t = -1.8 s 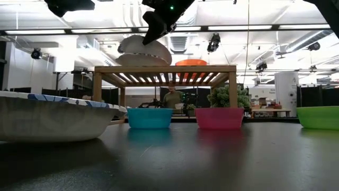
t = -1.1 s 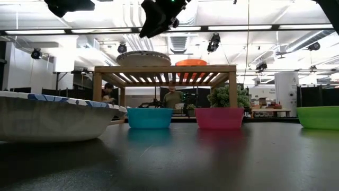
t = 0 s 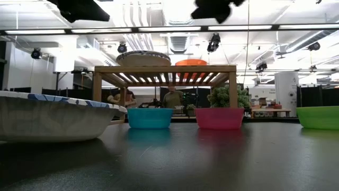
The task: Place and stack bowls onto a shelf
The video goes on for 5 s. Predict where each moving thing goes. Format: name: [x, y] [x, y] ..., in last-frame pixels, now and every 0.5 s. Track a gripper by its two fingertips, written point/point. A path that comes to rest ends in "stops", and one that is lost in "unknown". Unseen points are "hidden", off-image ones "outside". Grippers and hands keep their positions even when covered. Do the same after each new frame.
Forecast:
blue plastic bowl: [150, 118] [150, 118] [150, 118] [150, 118] [150, 118] [148, 118] [149, 104] [176, 44] [192, 25] [188, 38] [188, 47]
left gripper: [110, 16]/[108, 20] [130, 32]/[127, 36] [149, 48]/[146, 51] [165, 71]/[162, 73] [161, 107]/[158, 106] [154, 118]/[152, 116] [155, 108]/[154, 106] [179, 45]/[178, 43] [195, 24]/[193, 22] [193, 37]/[191, 36] [193, 47]/[191, 46]
right gripper: [191, 16]/[194, 18] [206, 17]/[209, 20] [221, 19]/[224, 21] [236, 19]/[238, 22] [243, 19]/[246, 22] [245, 19]/[248, 22] stops

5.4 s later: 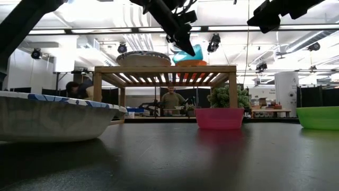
patterned paper bowl: [53, 116] [53, 116] [53, 116] [53, 116] [53, 116] [53, 112] [54, 105] [56, 112] [57, 119] [60, 110] [68, 88]
left gripper: [194, 56]/[193, 55] [194, 56]/[188, 54] [183, 36]/[178, 33] [150, 27]/[148, 24] [77, 67]/[70, 62] [60, 94]/[50, 90] [61, 104]/[50, 102] [64, 107]/[56, 106] [68, 108]/[63, 107] [68, 99]/[64, 98] [73, 75]/[69, 74]

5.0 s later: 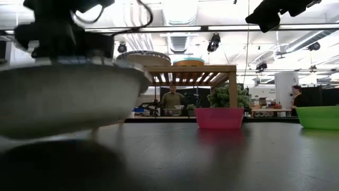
patterned paper bowl: [67, 97] [109, 17] [138, 19] [139, 46] [142, 55] stops
left gripper: [71, 85]/[67, 84] outside outside [126, 45]/[123, 44] [129, 51]/[124, 51] [137, 41]/[133, 41] outside [129, 13]/[126, 16] [122, 8]/[120, 12] [117, 13]/[114, 16] [115, 14]/[113, 16]
right gripper: [245, 20]/[247, 23] [245, 20]/[248, 23] [245, 20]/[248, 23] [245, 20]/[248, 23] [246, 20]/[248, 24] [245, 21]/[247, 25] [241, 29]/[244, 32] [229, 50]/[232, 52] [220, 76]/[223, 77] [217, 114]/[218, 111] [215, 115]/[216, 113]

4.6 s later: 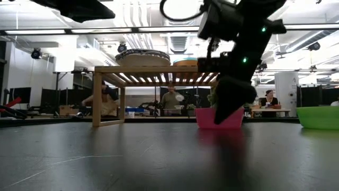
pink plastic bowl: [219, 118] [220, 116] [185, 48] [179, 34] [187, 49] [188, 53] [189, 59] stops
left gripper: [115, 15]/[113, 18] [115, 13]/[113, 16] [115, 13]/[113, 16] [115, 13]/[113, 16] [115, 13]/[113, 15] [116, 10]/[114, 13] [117, 7]/[114, 11] [116, 8]/[113, 11] [101, 33]/[95, 34] outside outside
right gripper: [216, 124]/[217, 120] [215, 112]/[216, 110] [180, 40]/[182, 39] [174, 29]/[175, 27] [181, 45]/[182, 43] [181, 47]/[183, 46] [179, 45]/[182, 45] [180, 35]/[183, 37] [197, 21]/[199, 24] [210, 11]/[212, 14] [210, 9]/[213, 13]

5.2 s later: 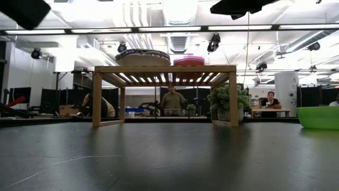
patterned paper bowl: hidden [3, 108] [3, 109] [5, 110] [27, 95] [96, 34] [137, 6] [142, 25] [141, 53] [141, 56] [141, 57]
left gripper: outside outside outside outside outside outside outside outside [147, 50]/[145, 49] [147, 42]/[144, 40] [151, 16]/[148, 15]
right gripper: [210, 10]/[213, 13] [210, 10]/[213, 13] [210, 10]/[213, 13] [210, 10]/[213, 13] [213, 17]/[215, 20] [213, 19]/[216, 22] [214, 19]/[216, 22] [215, 21]/[217, 25] [216, 24]/[219, 27] [216, 24]/[219, 27] [220, 30]/[222, 33]

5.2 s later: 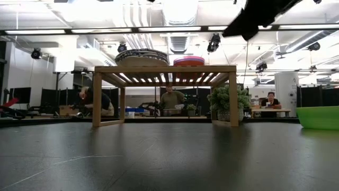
green plastic bowl: [322, 117] [322, 117] [322, 117] [322, 117] [278, 81] [223, 36] [191, 13] [191, 25] [191, 37] [190, 47] [189, 53]
left gripper: [154, 1]/[151, 1] [145, 11]/[143, 15] [146, 13]/[144, 16] [145, 15]/[143, 19] [146, 15]/[143, 19] [146, 14]/[144, 18] [146, 14]/[144, 18] [145, 14]/[143, 18] [144, 15]/[142, 18] [143, 16]/[141, 20] [142, 18]/[140, 21]
right gripper: [222, 34]/[224, 37] [276, 75]/[280, 77] [292, 99]/[298, 97] [302, 112]/[306, 110] [264, 77]/[267, 75] [214, 29]/[217, 28] [185, 5]/[187, 5] [186, 18]/[188, 17] [187, 30]/[188, 29] [186, 41]/[188, 40] [185, 46]/[188, 46]

